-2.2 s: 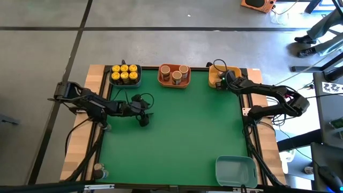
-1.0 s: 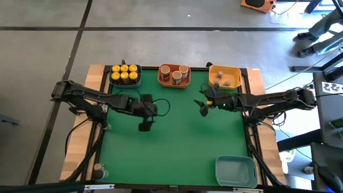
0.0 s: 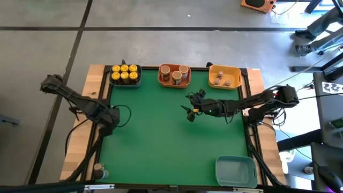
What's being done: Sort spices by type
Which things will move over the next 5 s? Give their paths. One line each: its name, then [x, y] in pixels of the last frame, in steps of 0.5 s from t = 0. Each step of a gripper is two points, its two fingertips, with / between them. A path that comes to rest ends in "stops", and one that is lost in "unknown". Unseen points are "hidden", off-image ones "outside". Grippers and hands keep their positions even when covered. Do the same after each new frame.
robot's left gripper: [110, 114]/[111, 127] [108, 118]/[107, 129] [106, 120]/[104, 130] [106, 122]/[105, 129] [126, 122]/[125, 130] [154, 120]/[154, 127] [161, 120]/[160, 128] [162, 121]/[162, 128] [161, 120]/[161, 127] [160, 118]/[160, 126] [164, 119]/[164, 127]
robot's right gripper: [181, 105]/[185, 96] [180, 105]/[185, 96] [180, 105]/[185, 96] [180, 106]/[184, 97] [178, 119]/[180, 110] [173, 124]/[173, 117] [168, 123]/[168, 123] [169, 123]/[170, 122] [172, 125]/[172, 124] [168, 123]/[168, 123] [166, 124]/[166, 124]

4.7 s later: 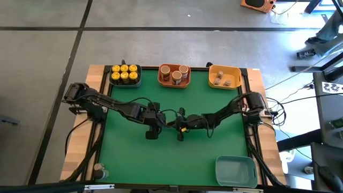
robot's left gripper: [161, 119]/[161, 126] [165, 119]/[165, 127] [165, 119]/[164, 127] [163, 118]/[161, 130] [152, 115]/[151, 126] [155, 117]/[155, 128] [155, 118]/[155, 129] [157, 118]/[157, 129] [157, 118]/[156, 129] [156, 118]/[156, 129] [156, 122]/[155, 133]
robot's right gripper: [167, 124]/[167, 123] [166, 125]/[167, 124] [167, 124]/[167, 123] [167, 127]/[168, 120] [169, 125]/[170, 115] [158, 124]/[161, 113] [156, 124]/[159, 114] [157, 125]/[161, 115] [157, 125]/[161, 116] [159, 124]/[161, 118] [180, 142]/[181, 136]

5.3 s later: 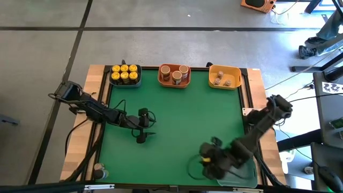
robot's left gripper: [156, 122]/[156, 133] [158, 122]/[158, 133] [158, 122]/[158, 133] [158, 122]/[158, 133] [159, 122]/[159, 133] [155, 131]/[152, 143] [145, 149]/[140, 163] [116, 163]/[116, 178] [99, 163]/[102, 176] [97, 163]/[99, 176] [99, 168]/[100, 176]
robot's right gripper: [199, 162]/[201, 155] [225, 169]/[229, 164] [230, 164]/[236, 159] [232, 164]/[241, 158] [232, 172]/[243, 162] [209, 160]/[218, 148] [197, 149]/[205, 137] stops

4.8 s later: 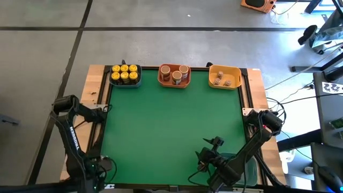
robot's left gripper: [99, 166]/[100, 178] [103, 167]/[104, 173] [118, 162]/[118, 168] [136, 153]/[134, 165] [138, 156]/[135, 169] [108, 160]/[105, 174] [102, 162]/[100, 176] [108, 161]/[106, 173] [118, 159]/[118, 166] [147, 139]/[147, 146] [168, 125]/[168, 133]
robot's right gripper: [196, 151]/[203, 139] [196, 152]/[203, 140] [196, 153]/[203, 140] [194, 154]/[201, 141] [193, 152]/[199, 140] [190, 148]/[197, 136] [189, 149]/[196, 137] [189, 149]/[196, 137] [190, 148]/[196, 136] [197, 141]/[203, 130] [202, 136]/[209, 126]

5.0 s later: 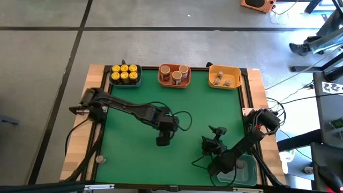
robot's left gripper: [168, 125]/[168, 133] [175, 129]/[174, 136] [171, 126]/[169, 138] [158, 127]/[157, 139] [152, 135]/[151, 147] stops
robot's right gripper: [202, 136]/[209, 126] [202, 136]/[208, 126] [201, 136]/[208, 127] [195, 139]/[201, 129] [183, 141]/[185, 128] [171, 137]/[174, 124] [170, 139]/[173, 127] [175, 141]/[176, 134] [199, 154]/[201, 147] [221, 162]/[225, 155] [222, 165]/[226, 160]

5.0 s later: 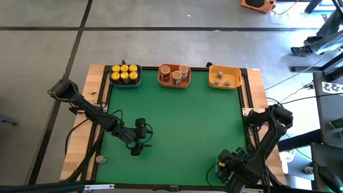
robot's left gripper: [153, 134]/[152, 146] [153, 134]/[152, 146] [154, 133]/[153, 145] [159, 134]/[156, 146] [136, 140]/[133, 153] [107, 151]/[106, 164] [102, 153]/[101, 165] [104, 156]/[102, 162] [117, 148]/[115, 155] [146, 128]/[145, 134] [169, 123]/[168, 129]
robot's right gripper: [222, 165]/[226, 160] [222, 165]/[230, 156] [215, 165]/[223, 151] [188, 151]/[194, 136] [182, 141]/[188, 128] [179, 134]/[185, 122] [178, 134]/[185, 122] [178, 136]/[184, 123] [186, 136]/[190, 123] [198, 127]/[203, 116] [203, 125]/[210, 113]

